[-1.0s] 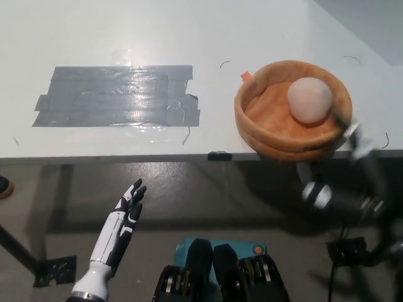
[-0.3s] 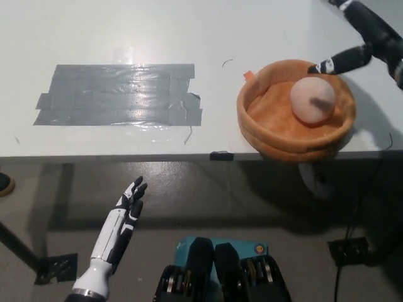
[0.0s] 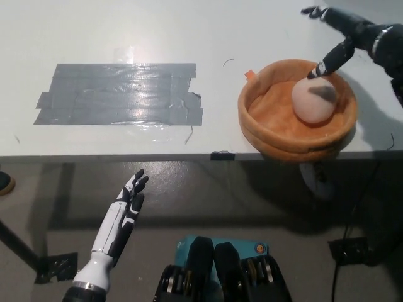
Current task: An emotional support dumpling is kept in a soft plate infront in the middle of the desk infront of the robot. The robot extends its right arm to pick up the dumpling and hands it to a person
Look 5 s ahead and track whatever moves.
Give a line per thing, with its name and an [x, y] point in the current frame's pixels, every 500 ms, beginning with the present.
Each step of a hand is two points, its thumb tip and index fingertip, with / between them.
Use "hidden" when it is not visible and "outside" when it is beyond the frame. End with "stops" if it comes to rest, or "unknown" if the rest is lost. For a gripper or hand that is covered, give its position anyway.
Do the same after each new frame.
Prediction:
pale pink plush dumpling: [313, 100] [313, 100] [314, 100] [317, 98] [311, 96] [314, 83] [326, 22] [319, 7] [288, 3] [232, 18] [200, 48]
left robot hand: [141, 193]/[147, 176] [141, 193]/[147, 176] [140, 192]/[147, 176] [141, 191]/[147, 175] [142, 188]/[147, 171] [143, 180]/[148, 163] [144, 156]/[150, 139] [147, 153]/[152, 136] [150, 154]/[156, 136] [154, 155]/[160, 138] [156, 156]/[163, 139]
right robot hand: [308, 77]/[302, 11] [305, 108]/[290, 53] [316, 122]/[297, 76] [320, 125]/[302, 78] [305, 117]/[293, 76] [299, 94]/[302, 58] [310, 30]/[327, 0] [312, 9]/[332, 0] [284, 1]/[298, 0] [220, 17]/[229, 1] [182, 57]/[187, 18]
human hand: outside outside outside outside outside outside outside [180, 69]/[196, 99] [175, 87]/[198, 121] [177, 91]/[203, 122] [172, 84]/[199, 113]

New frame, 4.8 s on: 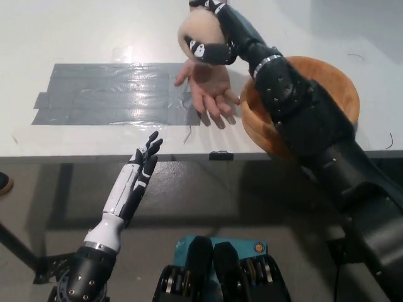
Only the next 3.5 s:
pale pink plush dumpling: [204, 36] [193, 66] [194, 65] hidden hidden hidden hidden hidden
left robot hand: [156, 156]/[162, 139] [158, 157]/[164, 140] [160, 172]/[162, 154] [163, 183]/[162, 162] [160, 172]/[161, 152] [159, 154]/[162, 133] [165, 166]/[163, 147] [161, 179]/[159, 161]
right robot hand: [186, 39]/[190, 3] [177, 84]/[182, 39] [172, 76]/[178, 19] [183, 32]/[201, 0] [221, 104]/[236, 36] [260, 191]/[278, 107] [267, 223]/[282, 158] [262, 235]/[280, 164]
human hand: [176, 84]/[202, 115] [167, 84]/[195, 110] [169, 64]/[190, 97] outside outside outside outside outside

